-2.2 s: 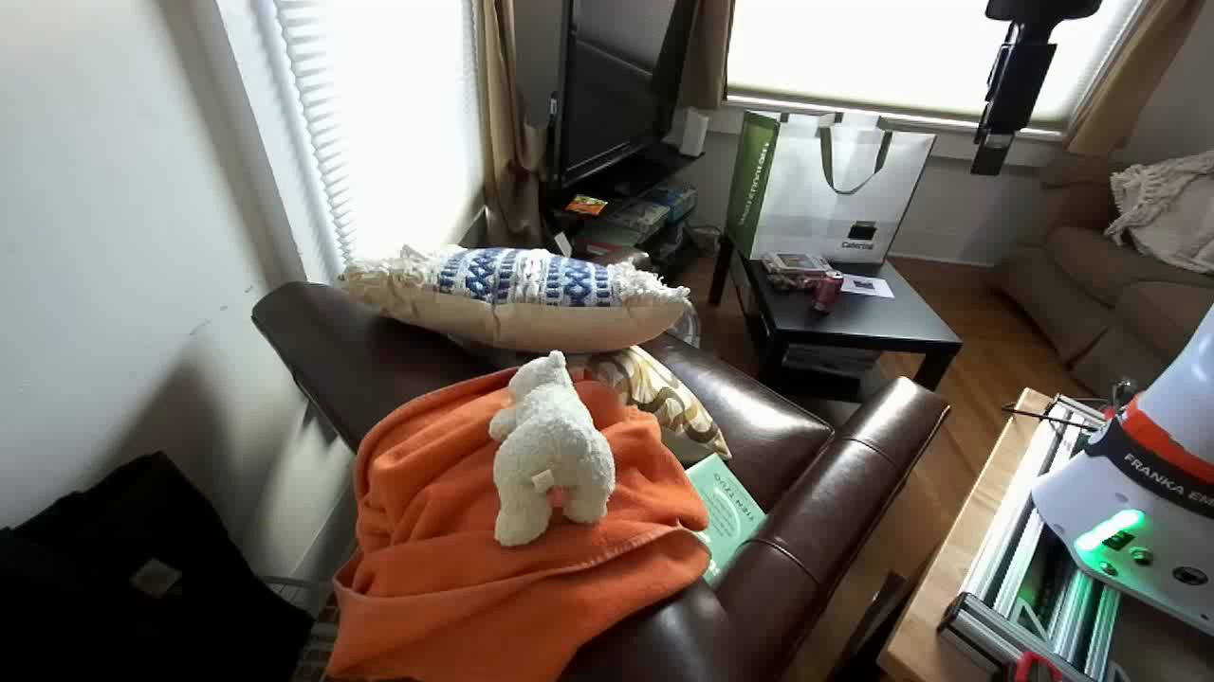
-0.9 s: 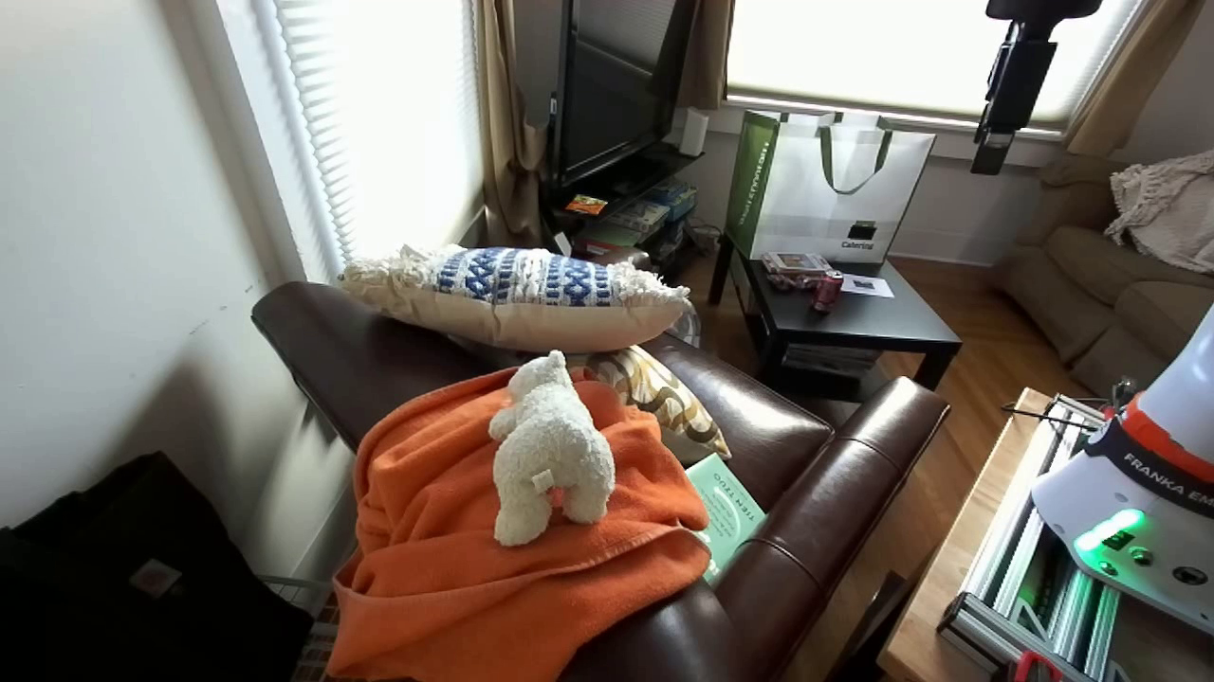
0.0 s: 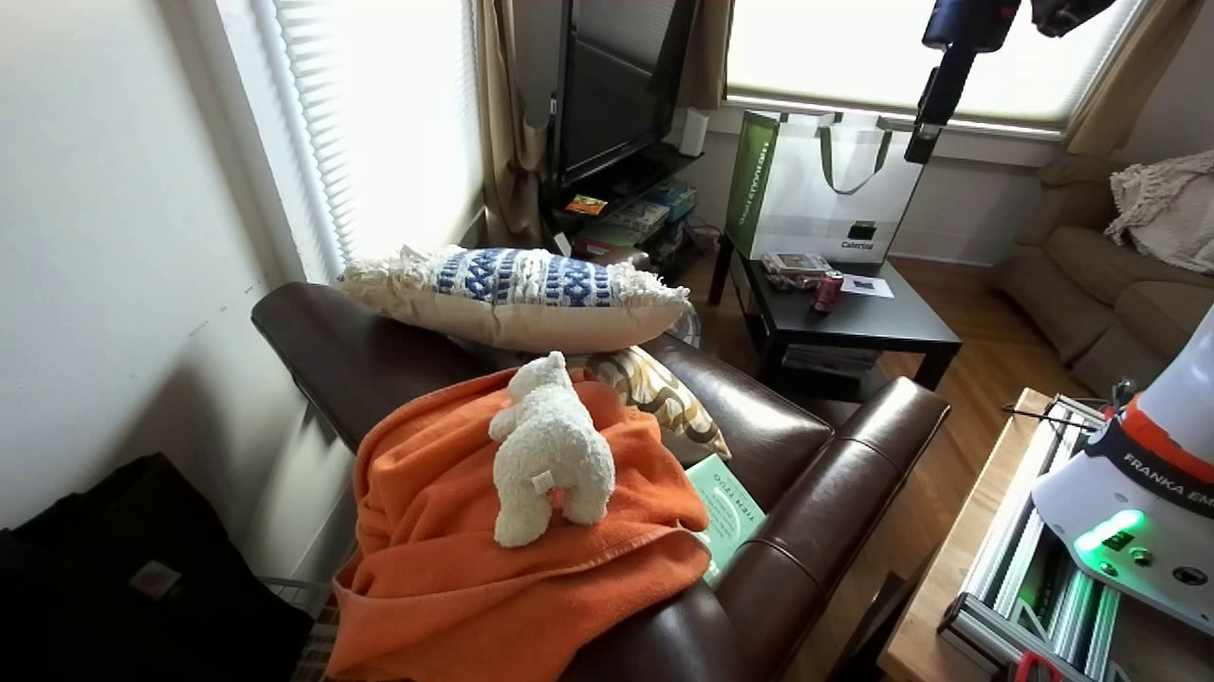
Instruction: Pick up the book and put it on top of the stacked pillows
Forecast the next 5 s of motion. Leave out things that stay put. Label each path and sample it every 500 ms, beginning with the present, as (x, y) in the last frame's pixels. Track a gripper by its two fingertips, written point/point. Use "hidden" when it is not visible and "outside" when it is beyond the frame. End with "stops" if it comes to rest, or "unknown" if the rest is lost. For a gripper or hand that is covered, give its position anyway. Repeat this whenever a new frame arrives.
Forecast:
gripper: (913, 160)/(917, 164) (888, 247)/(899, 239) (886, 263)/(895, 253) (842, 312)/(823, 306) (804, 379)/(771, 376) (794, 385)/(755, 380) (756, 423)/(709, 414) (723, 464)/(676, 459) (706, 467)/(657, 455) (694, 500)/(646, 481) (697, 512)/(649, 496)

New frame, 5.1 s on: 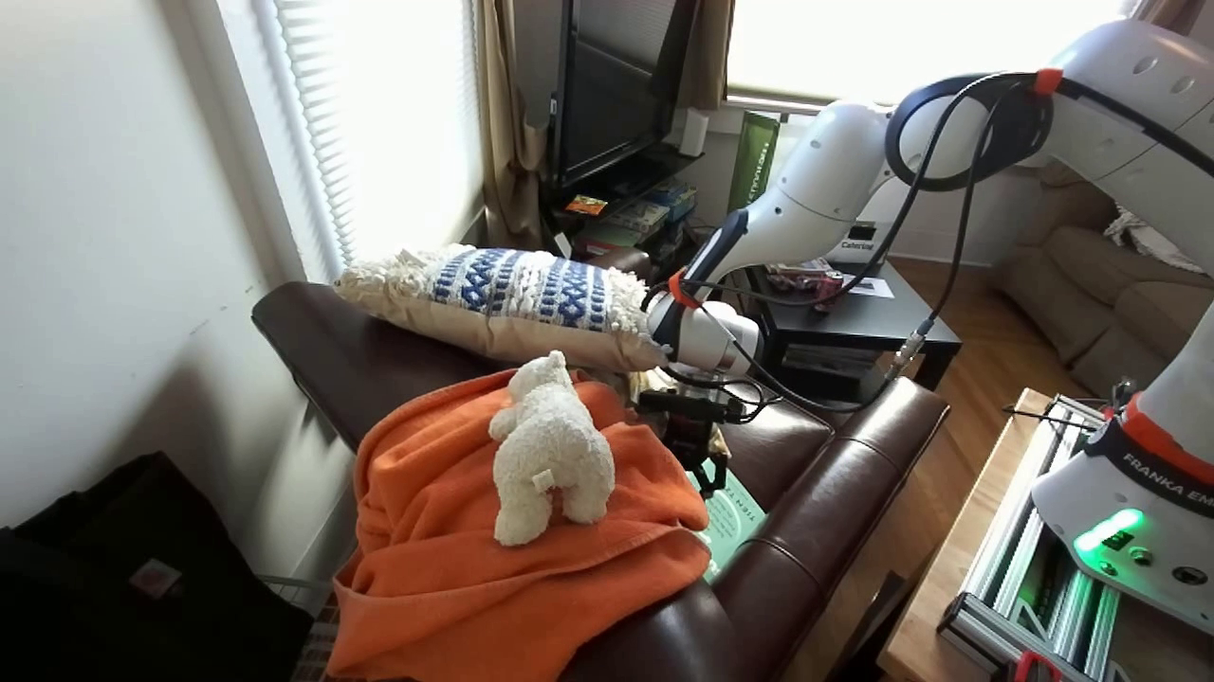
cream pillow with blue pattern: (506, 309) (505, 309) (504, 309) (500, 308) (490, 306) stops
gripper: (699, 513)/(651, 499) (718, 516)/(666, 517) (732, 518)/(681, 528) (735, 522)/(710, 529) (728, 515)/(711, 518) (758, 500)/(730, 505) (775, 485)/(742, 489) (767, 477)/(732, 476) (750, 481)/(724, 477) (741, 488)/(728, 486) (746, 472)/(732, 471)

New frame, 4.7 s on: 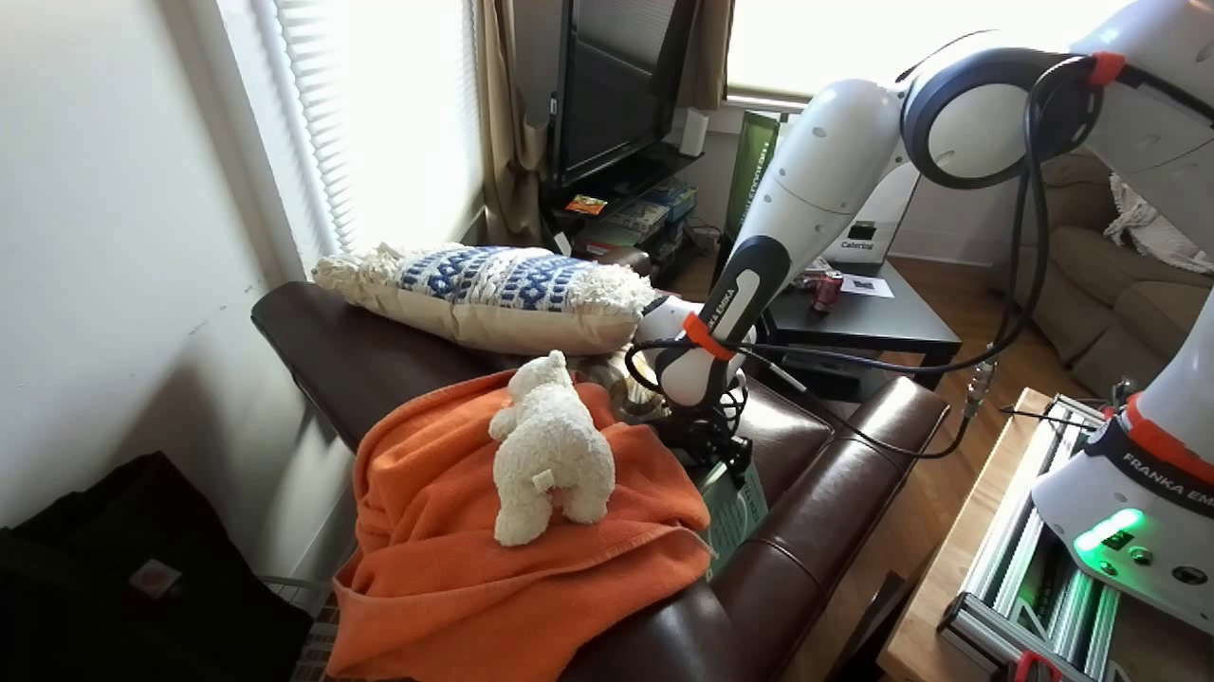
green book: (721, 519) (729, 500) (736, 464) (736, 449) (736, 433) (733, 404) (726, 345) (711, 292) (703, 238) (704, 177) (687, 155)
gripper: (741, 484)/(728, 482) (752, 463)/(738, 461) (771, 423)/(756, 418) (770, 374)/(755, 368) (773, 381)/(758, 375) (779, 386)/(764, 379) (781, 313)/(767, 304) (772, 297)/(759, 287) (762, 245)/(755, 238) (765, 196)/(761, 196) (738, 180)/(736, 182)

